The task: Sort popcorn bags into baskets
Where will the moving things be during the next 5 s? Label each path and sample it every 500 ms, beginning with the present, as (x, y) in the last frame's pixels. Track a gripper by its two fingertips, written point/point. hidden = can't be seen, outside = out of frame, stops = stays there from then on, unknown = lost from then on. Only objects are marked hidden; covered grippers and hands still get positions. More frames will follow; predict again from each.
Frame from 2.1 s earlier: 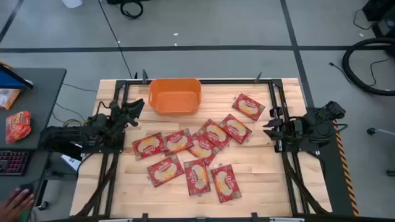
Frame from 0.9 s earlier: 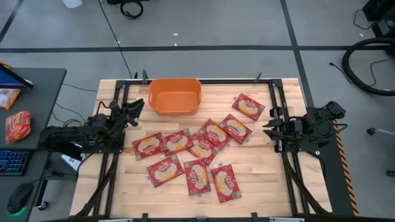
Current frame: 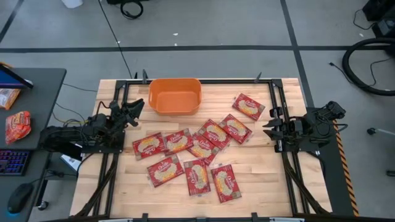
robot's left gripper: (143, 99)/(145, 102) (143, 99)/(145, 102) (143, 99)/(145, 102) (143, 99)/(145, 102) (143, 99)/(145, 102) (143, 99)/(145, 102) (140, 97)/(139, 98) (144, 102)/(141, 102) (151, 103)/(150, 105) (158, 118)/(159, 121) (163, 126)/(164, 130)
robot's right gripper: (263, 130)/(263, 126) (263, 130)/(263, 126) (263, 130)/(263, 126) (263, 130)/(263, 126) (263, 130)/(263, 126) (263, 130)/(263, 126) (277, 122)/(275, 118) (279, 114)/(277, 111) (272, 97)/(271, 96) (269, 95)/(269, 95) (270, 92)/(271, 91)

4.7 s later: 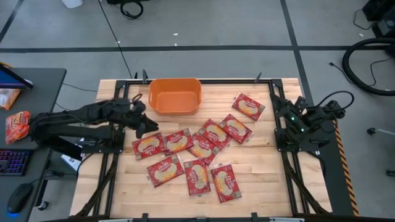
robot's left gripper: (158, 125)/(159, 129) (168, 125)/(170, 129) (165, 127)/(167, 131) (163, 140)/(166, 146) (172, 149)/(177, 158) (156, 150)/(161, 156) (142, 147)/(149, 152) (156, 148)/(159, 155) (153, 149)/(156, 156) (152, 149)/(154, 152) (156, 152)/(156, 152)
robot's right gripper: (270, 93)/(271, 93) (269, 91)/(269, 90) (252, 109)/(252, 106) (239, 107)/(240, 104) (235, 109)/(236, 106) (234, 109)/(235, 106) (233, 111)/(235, 108) (233, 110)/(235, 107) (233, 111)/(234, 108) stops

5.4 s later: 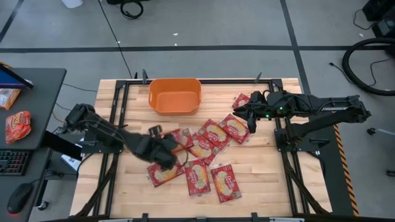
red popcorn bag: (167, 141) (174, 107) (172, 101) stops
red popcorn bag: (177, 142) (177, 142) (177, 142) (177, 142) (177, 142) (177, 142) (177, 142) (175, 140) (177, 139) (177, 126) (176, 112)
robot's left gripper: (169, 143)/(169, 143) (178, 107)/(178, 108) (175, 102)/(176, 105) (187, 127)/(188, 134) (186, 142)/(189, 151) (180, 144)/(183, 155) (177, 143)/(179, 151) (176, 147)/(176, 148) (176, 145)/(176, 145) (173, 115)/(173, 115) (177, 101)/(177, 101)

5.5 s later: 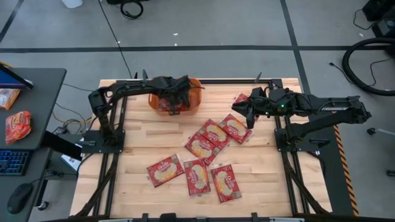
red popcorn bag: (165, 171) (165, 171) (165, 171) (165, 171) (165, 171) (165, 171) (165, 171) (165, 170) (165, 169) (160, 156) (157, 148)
robot's left gripper: (176, 100)/(176, 101) (177, 110)/(178, 116) (174, 154)/(176, 160) (161, 169)/(164, 173) (167, 171)/(169, 174) (165, 179)/(167, 186) (166, 176)/(168, 183) (164, 175)/(166, 181) (165, 177)/(167, 182) (156, 158)/(158, 163) (154, 150)/(156, 154)

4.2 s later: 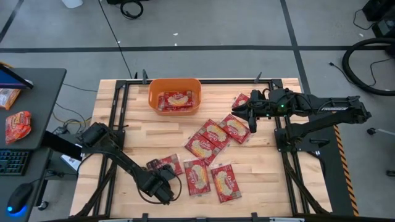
red popcorn bag: (165, 169) (157, 148) (157, 148) (157, 148) (157, 148) (157, 148) (159, 150) (164, 156) (169, 160) stops
robot's left gripper: (162, 175)/(165, 180) (156, 156)/(158, 161) (148, 150)/(150, 152) (156, 156)/(158, 158) (156, 155)/(160, 162) (155, 156)/(158, 162) (157, 160)/(157, 160) (164, 162)/(164, 162) (178, 161)/(178, 161) (167, 166)/(171, 171) (155, 164)/(158, 167)
robot's right gripper: (231, 113)/(232, 110) (231, 113)/(232, 110) (231, 113)/(232, 110) (231, 113)/(232, 110) (231, 113)/(232, 110) (231, 113)/(232, 110) (231, 113)/(231, 109) (226, 123)/(226, 120) (212, 145)/(210, 137) (213, 142)/(211, 133) (216, 143)/(214, 134)

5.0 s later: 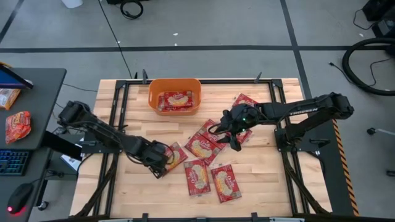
red popcorn bag: (170, 159) (170, 159) (170, 159) (171, 160) (172, 161) (176, 164) (178, 166) (179, 167) (184, 157) (182, 118) (180, 100)
robot's left gripper: (155, 164)/(158, 167) (151, 160)/(154, 163) (152, 156)/(155, 158) (157, 156)/(161, 159) (160, 158)/(163, 160) (167, 161)/(168, 162) (168, 157)/(171, 160) (172, 164)/(174, 164) (175, 161)/(175, 161) (179, 115)/(179, 115) (171, 98)/(171, 98)
robot's right gripper: (216, 143)/(214, 134) (218, 144)/(217, 136) (224, 145)/(223, 138) (206, 134)/(207, 125) (185, 144)/(186, 136) (187, 156)/(187, 148) (187, 158)/(186, 150) (188, 155)/(188, 148) (189, 135)/(190, 128) (200, 107)/(202, 101) (197, 107)/(200, 102)

